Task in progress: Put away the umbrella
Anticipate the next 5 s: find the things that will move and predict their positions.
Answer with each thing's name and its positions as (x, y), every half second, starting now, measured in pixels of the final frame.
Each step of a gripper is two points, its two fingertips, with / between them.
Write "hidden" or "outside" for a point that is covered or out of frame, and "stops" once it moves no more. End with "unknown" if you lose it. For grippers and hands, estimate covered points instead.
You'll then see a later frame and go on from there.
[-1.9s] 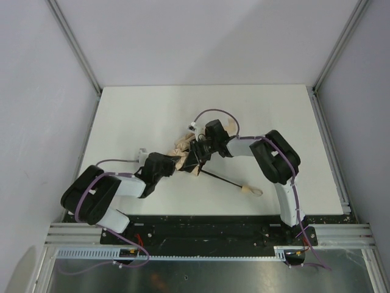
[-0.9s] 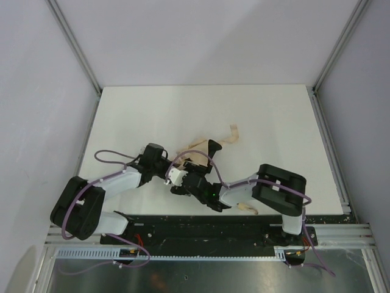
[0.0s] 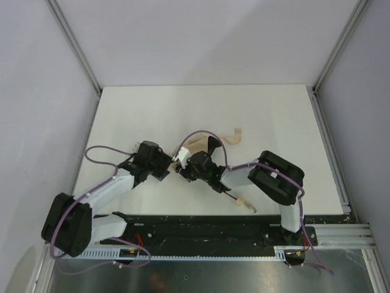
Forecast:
robot's left gripper: (168, 171)/(175, 160) (155, 159)/(162, 142) (169, 174)/(176, 156) (179, 171)/(185, 155) (182, 161)/(183, 160) (180, 165)/(181, 163) (178, 171)/(179, 168) (177, 171)/(178, 169) (163, 172)/(171, 155) (166, 175)/(175, 158) (174, 173)/(182, 156)
robot's right gripper: (181, 172)/(185, 165) (185, 167)/(189, 161) (183, 167)/(186, 165) (183, 168)/(186, 166) (183, 165)/(186, 162) (185, 166)/(196, 155) (179, 175)/(187, 161) (182, 173)/(184, 171) (183, 165)/(185, 162) (183, 167)/(185, 165) (184, 166)/(186, 166)

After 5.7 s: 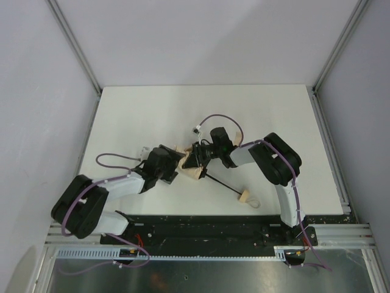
beige folding umbrella: (201, 164) (201, 166) (201, 169) (200, 173) (200, 173) (200, 169) (200, 166) (200, 166) (201, 167) (202, 170) (202, 173)
robot's left gripper: (177, 172)/(184, 155) (180, 164)/(185, 154) (182, 166)/(185, 159) (180, 172)/(184, 165) (181, 173)/(184, 166) (167, 175)/(174, 159) (168, 176)/(173, 159) (178, 174)/(185, 157) (184, 166)/(185, 161) (182, 172)/(184, 167) (183, 176)/(184, 170)
robot's right gripper: (183, 168)/(185, 167) (183, 168)/(185, 167) (183, 172)/(187, 168) (185, 183)/(196, 168) (186, 176)/(190, 170) (180, 176)/(184, 170) (181, 173)/(185, 170) (182, 176)/(184, 173) (183, 174)/(186, 170) (187, 176)/(197, 165) (183, 183)/(190, 169)

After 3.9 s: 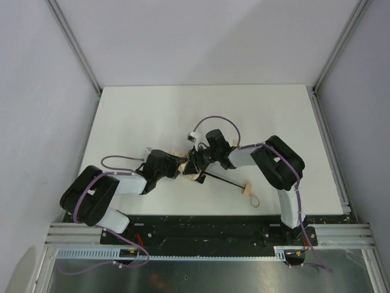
beige folding umbrella: (201, 167) (202, 170) (202, 173) (202, 175) (200, 170) (199, 168) (200, 170) (200, 174) (201, 180) (201, 181) (200, 177)
robot's left gripper: (183, 167)/(185, 160) (182, 171)/(184, 165) (183, 175)/(184, 169) (181, 176)/(183, 170) (166, 174)/(169, 158) (170, 179)/(175, 161) (178, 172)/(182, 156) (178, 167)/(179, 164) (178, 173)/(180, 169) (180, 175)/(181, 170) (178, 173)/(179, 168)
robot's right gripper: (183, 174)/(186, 170) (186, 177)/(195, 167) (181, 184)/(189, 170) (186, 176)/(187, 172) (184, 171)/(188, 166) (182, 171)/(185, 168) (183, 172)/(186, 169) (183, 172)/(187, 169) (181, 185)/(193, 169) (186, 180)/(193, 168) (185, 173)/(186, 171)

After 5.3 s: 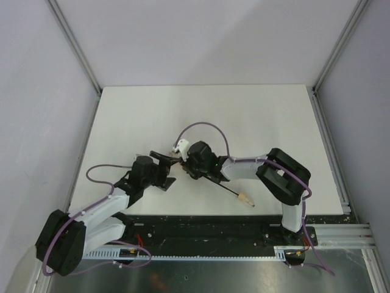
beige folding umbrella: (201, 172) (202, 173) (202, 173) (202, 173) (201, 174) (199, 175) (196, 174) (194, 168) (194, 159) (194, 154) (195, 153)
robot's left gripper: (175, 178)/(179, 160) (173, 176)/(182, 160) (174, 172)/(183, 157) (175, 168)/(183, 153) (179, 172)/(186, 156) (183, 165)/(185, 160) (181, 164)/(184, 160) (178, 153)/(179, 149) (179, 145)/(179, 142) (178, 136)/(178, 133) (178, 135)/(177, 132)
robot's right gripper: (185, 167)/(187, 164) (185, 170)/(186, 167) (184, 170)/(185, 168) (183, 170)/(185, 169) (184, 171)/(185, 169) (185, 170)/(187, 168) (189, 171)/(201, 163) (222, 158)/(235, 166) (214, 165)/(222, 167) (201, 174)/(205, 171) (189, 169)/(195, 168)

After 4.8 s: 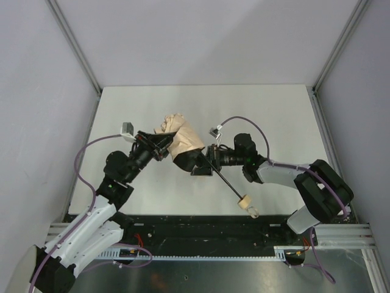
beige folding umbrella: (194, 152) (195, 154) (196, 156) (196, 158) (196, 158) (197, 158) (197, 159) (197, 165) (197, 178) stops
robot's left gripper: (178, 135)/(177, 133) (181, 135)/(181, 133) (183, 137)/(183, 134) (185, 140)/(184, 138) (185, 140)/(185, 138) (186, 141)/(186, 138) (186, 140)/(186, 138) (184, 151)/(185, 148) (184, 167)/(185, 164) (181, 172)/(183, 169) (182, 172)/(183, 168)
robot's right gripper: (191, 172)/(195, 169) (197, 172)/(208, 177) (216, 159)/(231, 172) (197, 173)/(212, 188) (203, 163)/(216, 180) (197, 170)/(211, 187) (195, 170)/(196, 172) (190, 137)/(190, 137) (193, 147)/(193, 147) (201, 144)/(215, 143) (184, 179)/(195, 161)

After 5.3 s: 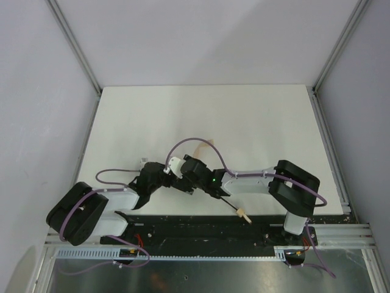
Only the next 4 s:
beige folding umbrella: (197, 181) (197, 175) (192, 170) (193, 171) (193, 173) stops
robot's left gripper: (182, 171)/(182, 168) (179, 170)/(180, 166) (169, 171)/(173, 155) (164, 176)/(168, 160) (164, 172)/(170, 157) (171, 177)/(176, 161) (176, 169)/(177, 165) stops
robot's right gripper: (184, 183)/(192, 167) (186, 173)/(187, 172) (181, 171)/(182, 169) (181, 171)/(182, 169) (181, 174)/(182, 173) (182, 176)/(183, 176) (185, 174)/(186, 174) (187, 170)/(195, 166) (182, 178)/(191, 165)

